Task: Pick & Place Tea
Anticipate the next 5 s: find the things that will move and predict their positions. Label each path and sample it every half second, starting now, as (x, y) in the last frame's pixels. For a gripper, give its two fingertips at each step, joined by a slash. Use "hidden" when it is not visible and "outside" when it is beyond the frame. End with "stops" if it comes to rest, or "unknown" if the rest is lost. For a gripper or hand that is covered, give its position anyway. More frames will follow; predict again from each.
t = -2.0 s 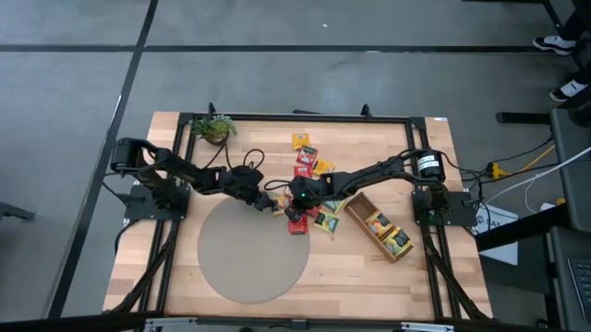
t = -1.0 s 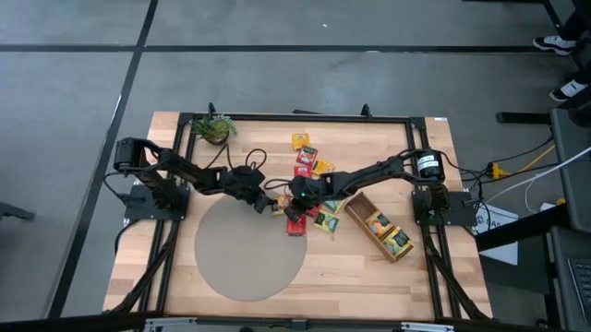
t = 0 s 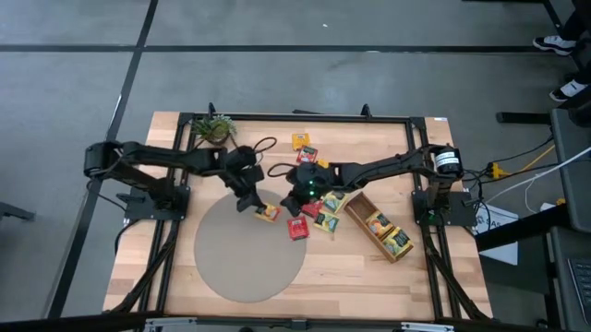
yellow-orange tea packet: (267, 212) (272, 208) (272, 209) (273, 216) (274, 220) (280, 190) (283, 153) (283, 140) (283, 133) stops
robot's left gripper: (263, 206)/(263, 206) (272, 201)/(272, 201) (268, 202)/(268, 202) (267, 197)/(267, 199) (266, 184)/(266, 188) (260, 168)/(260, 170) (258, 148)/(258, 147) (275, 142)/(274, 141) (278, 146)/(278, 145) (277, 143)/(277, 142) (276, 141)/(276, 140)
robot's right gripper: (280, 204)/(281, 203) (272, 202)/(276, 197) (273, 200)/(274, 198) (275, 204)/(275, 204) (276, 214)/(276, 214) (289, 181)/(289, 181) (289, 144)/(290, 144) (289, 134)/(289, 134) (290, 130)/(290, 130) stops

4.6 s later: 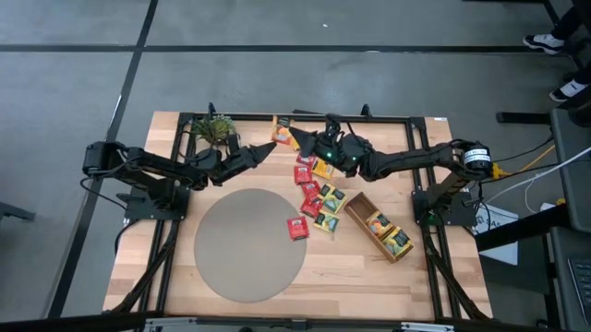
yellow-orange tea packet: (282, 130) (281, 130) (281, 131) (281, 131) (282, 143) (279, 171) (280, 190) (287, 192) (291, 190) (301, 194) (336, 209)
robot's left gripper: (277, 144)/(277, 143) (276, 141)/(276, 140) (277, 140)/(277, 139) (281, 141)/(281, 141) (283, 154)/(283, 154) (271, 183)/(271, 183) (269, 195)/(269, 195) (282, 197)/(282, 197) (283, 191)/(283, 192) stops
robot's right gripper: (290, 128)/(290, 128) (289, 129)/(289, 129) (289, 128)/(289, 128) (288, 130)/(289, 130) (283, 154)/(284, 153) (293, 170)/(294, 168) (294, 180)/(295, 178) (296, 185)/(297, 183) (298, 187)/(298, 187) (303, 191)/(303, 191) (343, 213)/(343, 213)

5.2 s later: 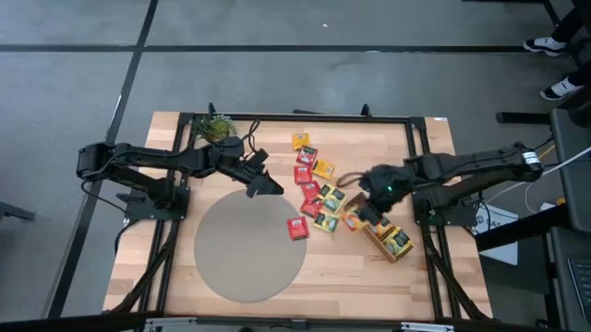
yellow-orange tea packet: (355, 217) (370, 221) (379, 224) stops
robot's left gripper: (283, 190)/(283, 193) (283, 190)/(283, 193) (283, 190)/(283, 193) (284, 190)/(284, 192) (284, 190)/(284, 192) (283, 190)/(283, 192) (280, 190)/(281, 193) (276, 194)/(276, 194) (273, 208)/(273, 208) (285, 219)/(285, 219) (291, 225)/(291, 225)
robot's right gripper: (363, 218)/(363, 218) (390, 223)/(390, 223) (385, 224)/(385, 224) (385, 225)/(387, 223) (383, 226)/(389, 222) (376, 224)/(381, 221) (327, 226)/(331, 225) (300, 235)/(305, 234) (302, 239)/(305, 238) (309, 236)/(312, 235) (316, 240)/(319, 240)

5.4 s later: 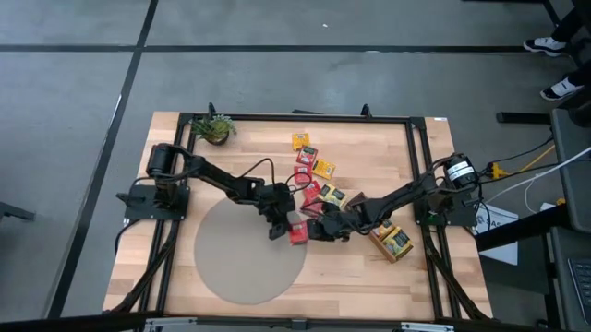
red tea packet: (298, 232) (299, 232) (301, 231) (300, 229) (300, 227) (299, 227) (299, 227) (299, 227) (298, 227) (298, 226) (297, 214)
robot's left gripper: (288, 231)/(288, 231) (290, 228)/(290, 228) (291, 227)/(291, 227) (291, 224)/(291, 224) (290, 224)/(290, 225) (289, 225)/(289, 225) (289, 225)/(289, 225) (289, 225)/(289, 225) (289, 225)/(289, 225) (289, 226)/(289, 227) (286, 207)/(286, 211)
robot's right gripper: (310, 238)/(312, 238) (308, 237)/(315, 238) (308, 230)/(315, 231) (302, 232)/(309, 234) (304, 232)/(306, 232) (304, 232)/(306, 232) (303, 231)/(307, 232) (301, 229)/(306, 229) (303, 229)/(305, 229) (304, 230)/(304, 230) (301, 225)/(301, 225)

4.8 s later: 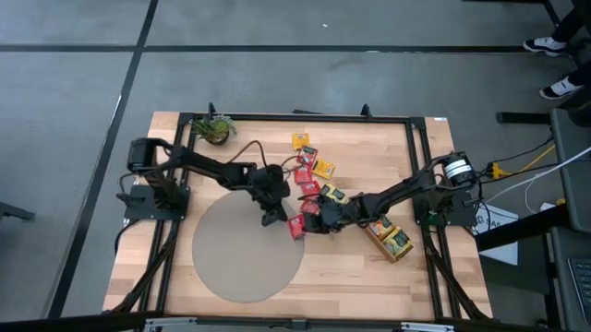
red tea packet: (297, 226) (297, 197) (291, 169) (296, 153) (300, 151) (297, 154) (296, 157) (296, 156) (295, 164) (293, 172) (295, 178)
robot's left gripper: (286, 218)/(286, 220) (277, 191)/(279, 192) (281, 176)/(286, 168) (291, 160)/(293, 149) (292, 154)/(292, 143) (293, 153)/(293, 141) (295, 157)/(295, 150) (295, 155)/(295, 154) (290, 160)/(290, 160) (288, 175)/(288, 175) (288, 183)/(288, 183)
robot's right gripper: (302, 229)/(302, 229) (305, 203)/(305, 203) (304, 169)/(304, 169) (304, 159)/(304, 159) (309, 157)/(309, 157) (309, 159)/(309, 159) (307, 157)/(307, 157) (307, 158)/(308, 157) (314, 169)/(319, 159) (306, 178)/(312, 171) (302, 176)/(309, 172)

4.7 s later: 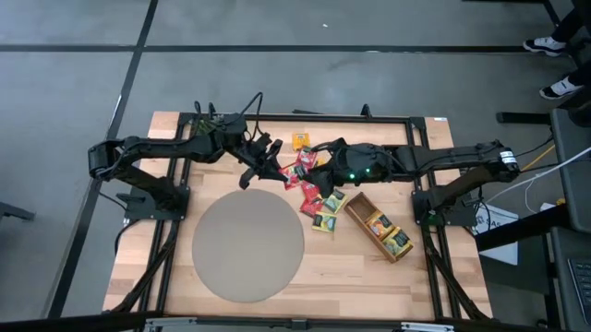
red tea packet: (293, 175) (296, 180) (299, 186) (309, 192) (346, 202) (361, 207) stops
robot's right gripper: (303, 177)/(309, 171) (300, 176)/(305, 172) (296, 178)/(297, 178) (313, 186)/(313, 186) (353, 197)/(353, 197) (370, 196)/(370, 195) (366, 200)/(366, 200) (368, 197)/(368, 197) (368, 197)/(369, 196) (367, 196)/(372, 192) (336, 188)/(341, 184)

